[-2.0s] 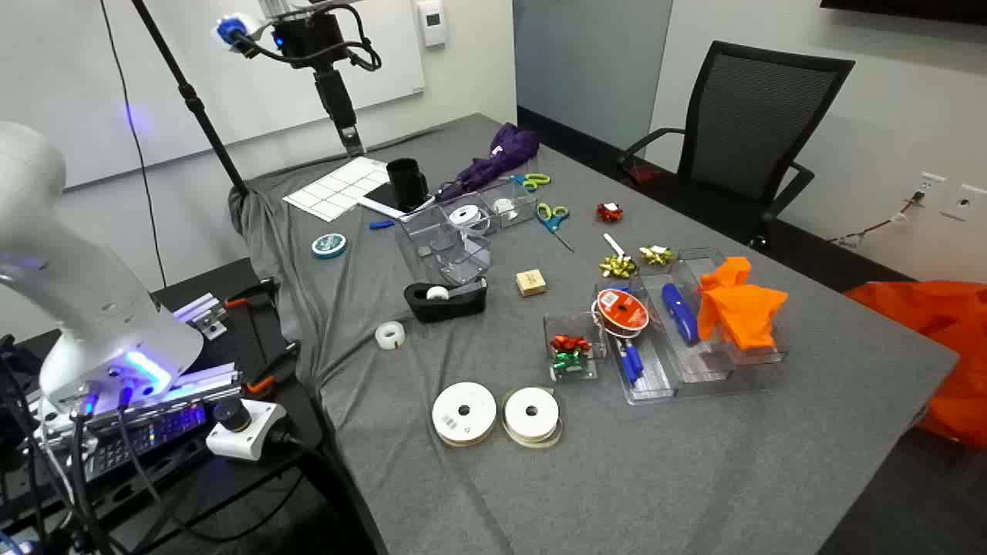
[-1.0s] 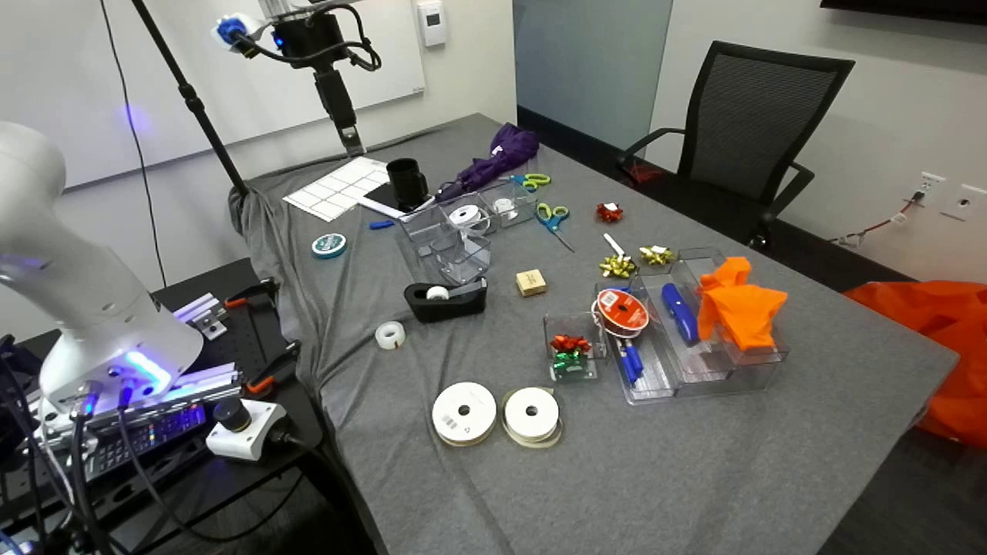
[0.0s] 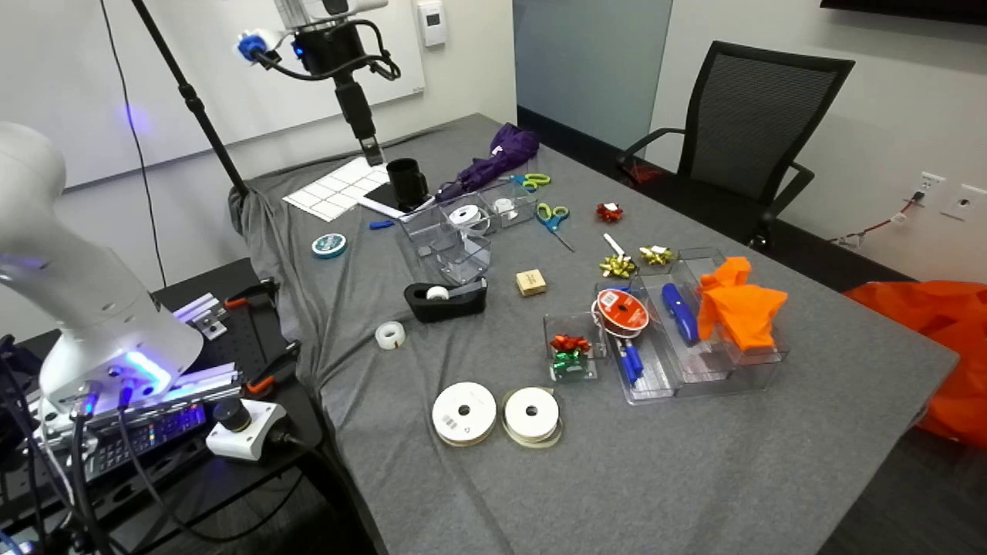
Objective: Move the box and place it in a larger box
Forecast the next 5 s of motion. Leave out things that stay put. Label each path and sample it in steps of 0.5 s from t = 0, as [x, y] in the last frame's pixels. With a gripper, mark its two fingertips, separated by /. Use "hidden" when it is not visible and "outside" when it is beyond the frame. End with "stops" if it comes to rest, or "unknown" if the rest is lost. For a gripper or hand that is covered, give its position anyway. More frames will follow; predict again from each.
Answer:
small clear box with red and green bows: [571, 347] [571, 347] [571, 347] [571, 347] [571, 347] [571, 347] [571, 347] [571, 347] [566, 334] [558, 314] [551, 295]
gripper: [378, 160]/[371, 148] [445, 184]/[436, 162] [505, 220]/[491, 192] [529, 233]/[513, 204] [532, 241]/[515, 211] [562, 261]/[545, 227] [578, 290]/[559, 256] [575, 325]/[557, 290] [575, 325]/[563, 301] [574, 312]/[572, 307] [570, 282]/[569, 281]

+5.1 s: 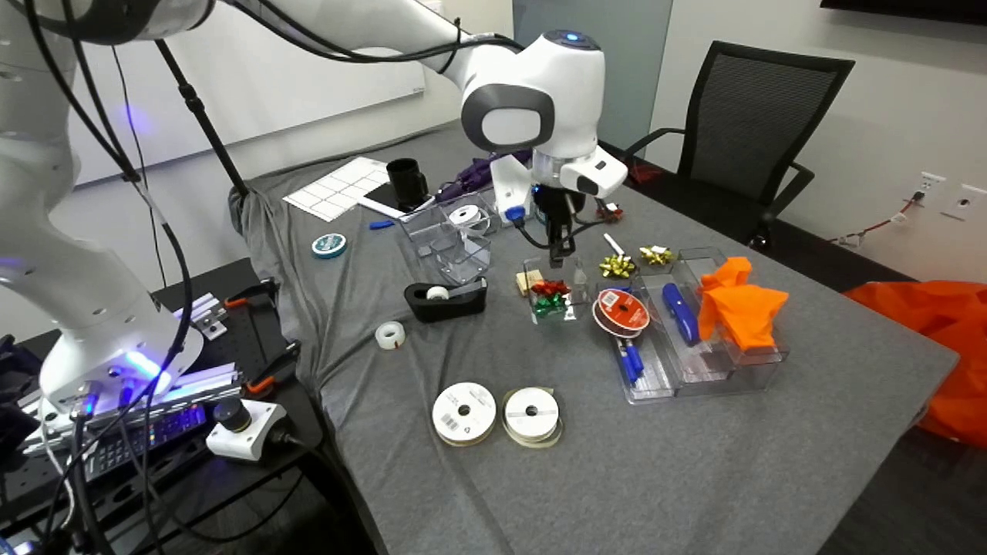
small clear box with red and green bows: [549, 290] [525, 271] [500, 252] [480, 238] [468, 237] [456, 236] [446, 230] [440, 232] [441, 235] [449, 239] [453, 244]
gripper: [559, 269]/[559, 267] [501, 225]/[501, 224] [494, 226]/[494, 225] [477, 215]/[476, 214] [463, 218]/[462, 218] [444, 219]/[443, 218] [435, 209]/[434, 209] [434, 209]/[432, 208] [434, 210]/[432, 209] [448, 215]/[447, 214] [453, 219]/[452, 218]

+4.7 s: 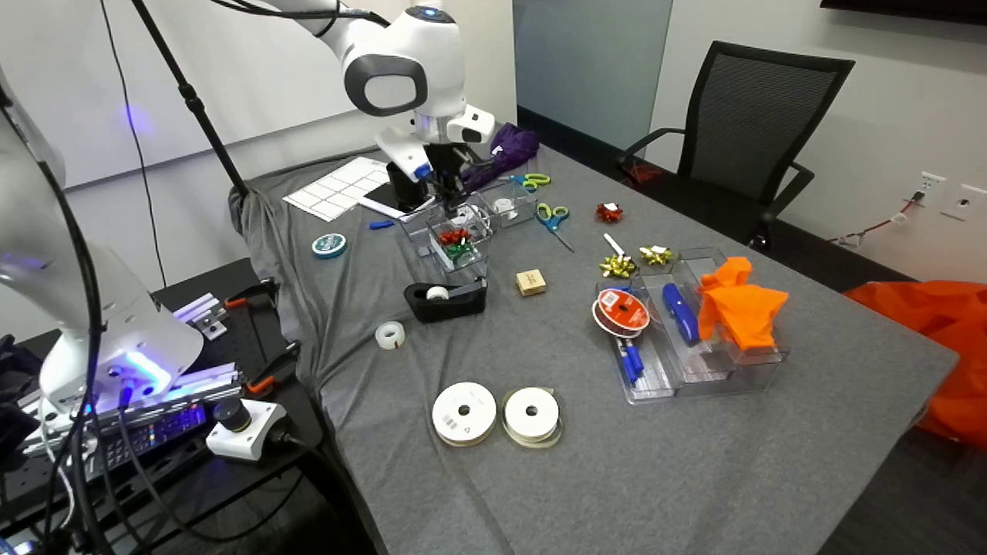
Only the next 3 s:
gripper: [453, 217]/[452, 216] [451, 226]/[448, 221] [451, 229]/[439, 212] [457, 231]/[440, 216] [456, 237]/[443, 229] [465, 240]/[453, 231] [466, 242]/[451, 234]

